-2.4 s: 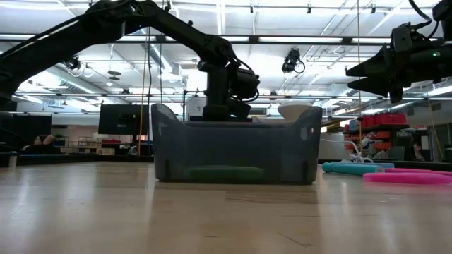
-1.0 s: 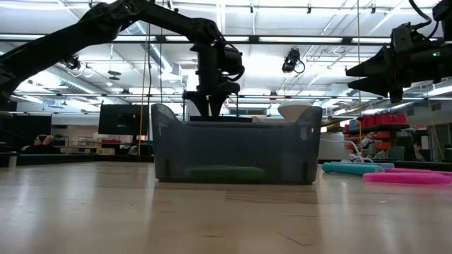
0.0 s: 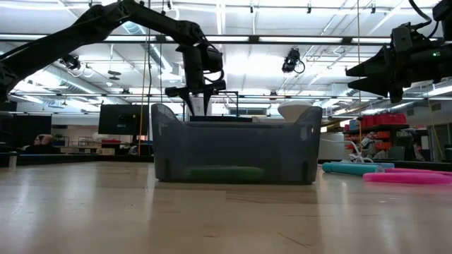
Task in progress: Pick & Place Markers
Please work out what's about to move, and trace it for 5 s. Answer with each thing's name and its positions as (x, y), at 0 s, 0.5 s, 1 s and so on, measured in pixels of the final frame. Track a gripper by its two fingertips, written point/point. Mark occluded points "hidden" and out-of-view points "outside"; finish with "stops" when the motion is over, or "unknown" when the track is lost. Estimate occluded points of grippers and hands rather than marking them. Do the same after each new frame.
robot's left gripper: (194, 116)/(205, 115) (193, 115)/(203, 114) (182, 123)/(193, 121) (177, 142)/(188, 140) (175, 151)/(186, 148) (173, 161)/(184, 159) (169, 164)/(181, 162) (170, 165)/(182, 163) (169, 167)/(173, 166) (162, 148)/(166, 148) (161, 139)/(164, 138)

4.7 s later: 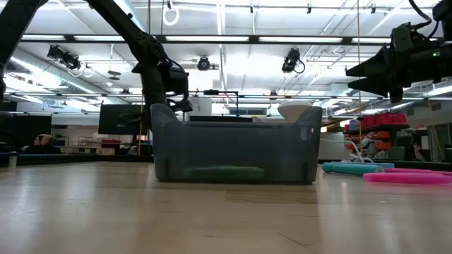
blue marker: hidden (155, 122) (159, 119) (167, 120) (201, 121) (220, 121) hidden hidden hidden hidden hidden
robot's left gripper: (162, 144)/(166, 143) (163, 131)/(165, 130) (171, 116)/(169, 116) (171, 121)/(169, 121) (205, 122)/(204, 122) (225, 124)/(224, 124) (229, 137)/(229, 138) (225, 154)/(225, 154) (224, 152)/(225, 152) (235, 104)/(239, 103) (248, 70)/(248, 70)

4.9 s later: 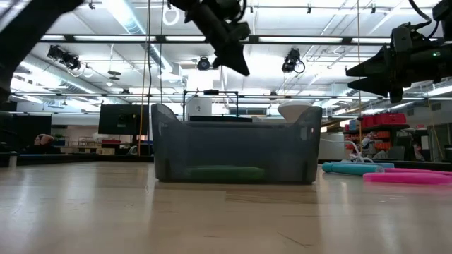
robot's left gripper: (250, 76)/(250, 76) (218, 50)/(218, 50) (165, 64)/(165, 64) (136, 75)/(136, 75) (126, 73)/(126, 72) (123, 78)/(123, 77) (127, 80)/(127, 80) (127, 80)/(127, 80) (128, 75)/(128, 75) stops

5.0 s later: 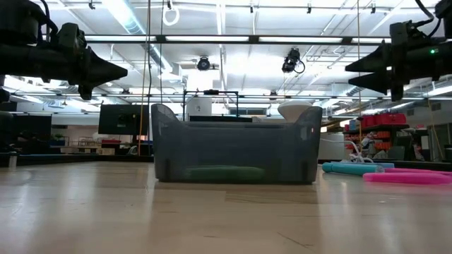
robot's right gripper: (345, 68)/(348, 81) (340, 53)/(346, 67) (330, 41)/(339, 61) (342, 48)/(355, 69) (386, 41)/(402, 62) outside outside outside outside outside outside

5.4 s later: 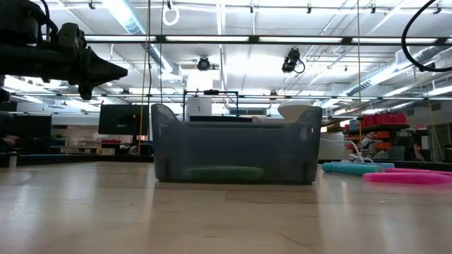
purple marker: hidden hidden hidden hidden hidden (366, 60) (279, 67) (257, 81) (253, 121) (247, 149) (246, 155)
robot's right gripper: outside outside outside outside outside (376, 61)/(373, 64) (286, 69)/(286, 71) (265, 83)/(265, 85) (257, 132)/(258, 133) (252, 161)/(252, 161) (248, 161)/(250, 162)

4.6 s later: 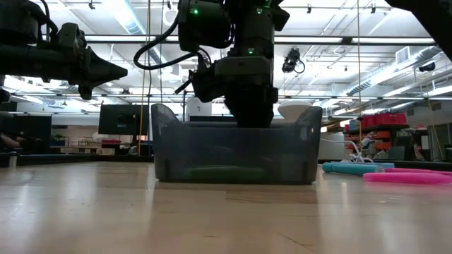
robot's right gripper: (247, 161)/(248, 161) (247, 161)/(250, 162) (248, 159)/(251, 161) (261, 117)/(263, 123) (281, 103)/(283, 110) (305, 95)/(305, 102) (363, 102)/(358, 107) (384, 109)/(377, 113) (386, 136)/(379, 137) (398, 169)/(390, 168) (402, 188)/(393, 186)

